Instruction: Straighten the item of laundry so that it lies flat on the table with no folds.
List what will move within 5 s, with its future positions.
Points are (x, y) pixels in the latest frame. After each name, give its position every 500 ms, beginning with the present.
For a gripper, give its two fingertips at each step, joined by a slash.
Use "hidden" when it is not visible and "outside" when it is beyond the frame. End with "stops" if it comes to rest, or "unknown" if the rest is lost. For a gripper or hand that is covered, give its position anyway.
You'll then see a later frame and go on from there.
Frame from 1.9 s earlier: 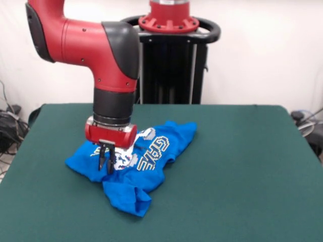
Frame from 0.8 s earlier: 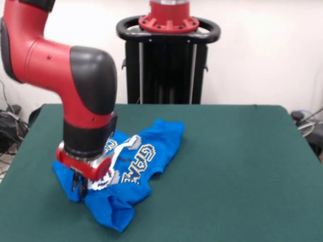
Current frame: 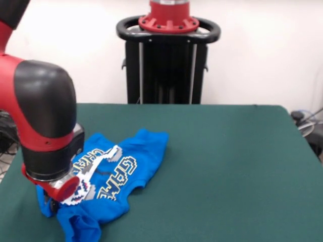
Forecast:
blue printed T-shirt: (98, 180) (92, 185) stops
gripper: (59, 208)/(59, 208) (48, 215)/(48, 215) (46, 219)/(46, 219) (53, 227)/(40, 216) (62, 229)/(46, 219) (82, 213)/(63, 202) (102, 214)/(82, 203) (122, 214)/(105, 204) (138, 200)/(123, 191) (142, 203)/(127, 194) (137, 210)/(122, 201)

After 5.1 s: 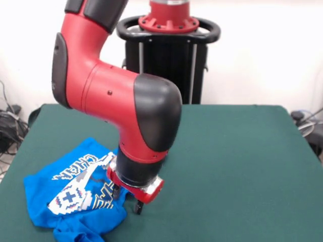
blue printed T-shirt: (90, 186) (90, 186) (89, 187) (89, 187) (89, 188) (93, 190) (119, 198) (175, 207) (228, 214) (246, 215) (246, 215)
gripper: (137, 210)/(122, 201) (136, 210)/(121, 200) (132, 211)/(118, 201) (127, 213)/(115, 204) (112, 214)/(112, 214) (124, 215)/(124, 215) (169, 215)/(169, 215) (243, 207)/(243, 207) (298, 217)/(298, 217) outside/(318, 204) (301, 184)/(282, 172)

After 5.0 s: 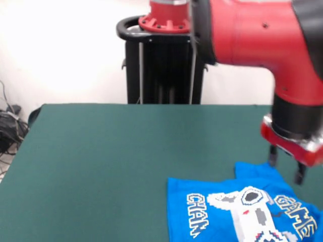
gripper: (301, 184)/(282, 172) (228, 162)/(212, 148) (158, 200)/(145, 183) (129, 233)/(118, 217) (137, 220)/(127, 205) (137, 216)/(126, 200) (143, 214)/(132, 198) (158, 207)/(146, 192) (172, 205)/(160, 191) (179, 201)/(168, 187) (189, 209)/(177, 195)

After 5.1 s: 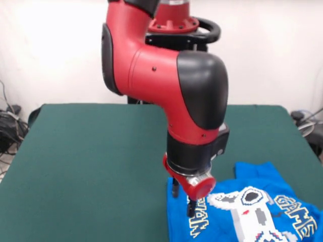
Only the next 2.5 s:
blue printed T-shirt: (246, 215) (245, 215) (244, 215) (238, 215) (203, 214) (155, 204)
gripper: (190, 212)/(179, 199) (192, 220)/(182, 209) (188, 217)/(188, 217) (186, 218)/(186, 218) (143, 216)/(143, 216) (88, 188)/(88, 188)

